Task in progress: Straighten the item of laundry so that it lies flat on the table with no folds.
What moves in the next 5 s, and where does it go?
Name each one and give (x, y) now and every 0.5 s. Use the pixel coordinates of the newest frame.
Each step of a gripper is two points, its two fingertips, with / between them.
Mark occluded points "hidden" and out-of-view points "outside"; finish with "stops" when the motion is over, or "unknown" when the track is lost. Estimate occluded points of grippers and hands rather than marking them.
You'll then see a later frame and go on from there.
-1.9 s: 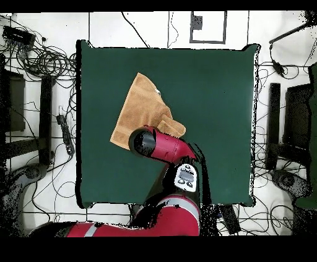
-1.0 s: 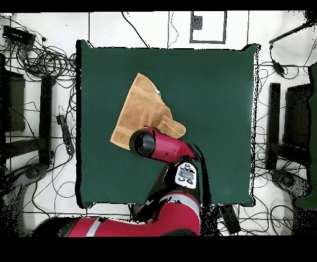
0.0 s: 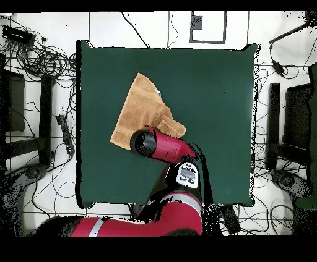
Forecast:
gripper: (154, 131)/(162, 135) (158, 132)/(158, 132) (158, 132)/(158, 132) (158, 132)/(158, 132) (158, 132)/(158, 132) (158, 132)/(158, 132) (158, 132)/(158, 132) (158, 133)/(158, 133) (157, 133)/(157, 133) (157, 132)/(157, 132) (162, 132)/(162, 132)

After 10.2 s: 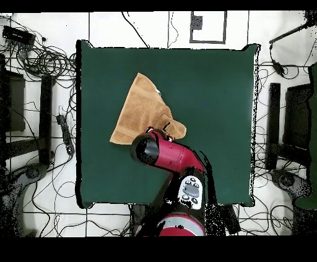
orange towel: (144, 117) (145, 117) (145, 117) (145, 117) (146, 117) (147, 117) (148, 118) (149, 119) (151, 121) stops
gripper: (164, 133)/(164, 133) (167, 136)/(167, 136) (169, 137)/(169, 137) (169, 137)/(169, 137) (171, 138)/(171, 138) (172, 140)/(172, 140) (173, 142)/(173, 142) (177, 143)/(177, 143) (180, 144)/(180, 144) (180, 145)/(180, 145) (180, 148)/(180, 148)

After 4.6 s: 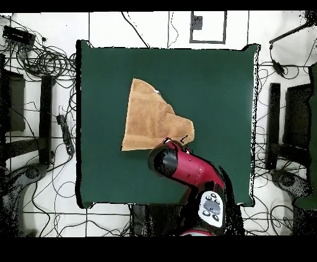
orange towel: (151, 122) (152, 123) (153, 124) (154, 124) (155, 125) (157, 127) (163, 133) (166, 136) stops
gripper: (180, 145)/(180, 145) (181, 148)/(181, 148) (182, 150)/(182, 150) (182, 150)/(182, 150) (184, 149)/(184, 149) (185, 152)/(185, 152) (193, 157)/(193, 157) (196, 157)/(196, 157) stops

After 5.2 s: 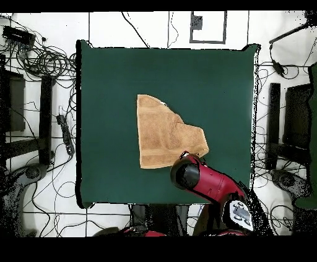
gripper: (195, 159)/(195, 159) (195, 159)/(195, 159) (195, 159)/(195, 159) (195, 159)/(195, 159) (195, 159)/(195, 159) (191, 156)/(199, 162) (191, 156)/(199, 162) (191, 155)/(199, 160) (191, 156)/(199, 161) (193, 151)/(201, 156) (197, 141)/(205, 146)

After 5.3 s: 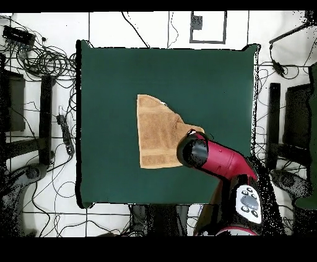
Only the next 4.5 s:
gripper: (199, 135)/(207, 141) (202, 127)/(211, 133) (204, 122)/(213, 128) (206, 123)/(214, 128) (202, 122)/(211, 127) (201, 120)/(209, 125) (201, 119)/(209, 125) (200, 117)/(208, 122) (199, 108)/(207, 114) (196, 103)/(204, 108)

